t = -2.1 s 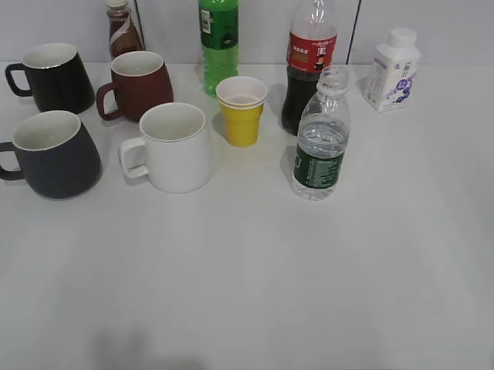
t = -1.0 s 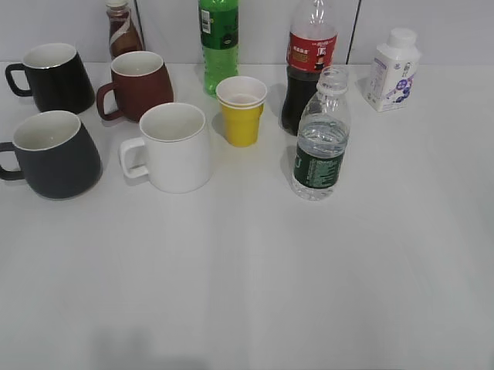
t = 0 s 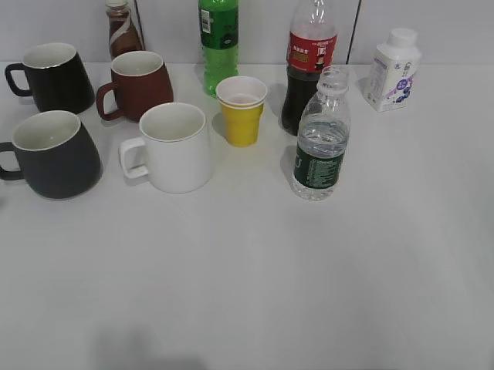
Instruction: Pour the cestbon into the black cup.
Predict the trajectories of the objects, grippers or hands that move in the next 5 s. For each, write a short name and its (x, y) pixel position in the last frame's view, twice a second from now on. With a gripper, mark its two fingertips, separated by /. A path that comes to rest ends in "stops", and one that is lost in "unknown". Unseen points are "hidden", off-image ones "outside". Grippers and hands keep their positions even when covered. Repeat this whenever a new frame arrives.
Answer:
dark gray mug: (54, 154) (54, 154) (54, 154) (55, 154) (57, 154) (59, 154) (56, 142) (49, 120) (46, 107) (49, 109) (77, 123)
clear water bottle with green label: (321, 137) (321, 137) (321, 137) (321, 137) (321, 137) (321, 137) (321, 137) (321, 137) (321, 137) (321, 136) (309, 114)
robot's left gripper: outside outside outside outside outside/(7, 166) (6, 151)/(10, 151) (1, 127)/(5, 128) outside outside outside (17, 99)/(20, 100)
robot's right gripper: outside outside outside outside outside outside outside (386, 129)/(426, 105) (384, 140)/(424, 135) (316, 165)/(366, 149) (287, 141)/(317, 127)

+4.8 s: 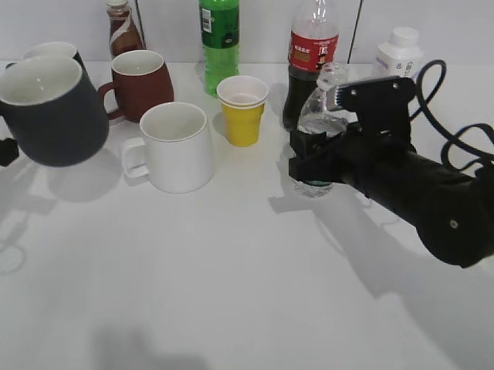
dark gray mug: (52, 111) (114, 141) (160, 159) (181, 156) (201, 153) (206, 157) (206, 159) (206, 160) (186, 118) (108, 74) (51, 85)
clear water bottle with green label: (321, 134) (291, 85) (275, 55) (279, 53) (283, 51) (272, 26) (275, 16) (275, 10) (294, 20) (328, 54) (352, 85)
robot's left gripper: outside/(3, 92) (82, 122)/(86, 125) (109, 111)/(113, 114) (135, 122)/(139, 124) (161, 113)/(164, 115) (165, 116)/(169, 119) (165, 116)/(169, 119) (165, 117)/(168, 120) (166, 103)/(169, 106) (38, 38)/(42, 38) (8, 78)/(11, 79)
robot's right gripper: (297, 139)/(329, 132) (269, 93)/(294, 63) (263, 72)/(272, 28) (262, 66)/(266, 19) (265, 65)/(263, 18) (263, 48)/(255, 2) (264, 36)/outside (264, 29)/outside (260, 46)/(282, 8) (325, 74)/(358, 63) (326, 97)/(357, 89)

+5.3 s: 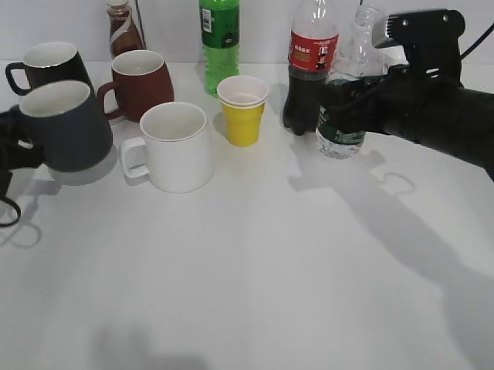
dark gray mug: (64, 126) (72, 146) stops
clear water bottle with green label: (352, 87) (351, 85) (351, 88) (345, 113) (342, 124) stops
robot's left gripper: (17, 119)/(21, 119) (25, 140)/(30, 140) (14, 162)/(34, 164) outside/(15, 158) outside outside stops
robot's right gripper: (326, 93)/(357, 87) (325, 91)/(357, 84) (325, 91)/(357, 84) (319, 119)/(349, 111) (326, 74)/(376, 56) (454, 47)/outside outside stops

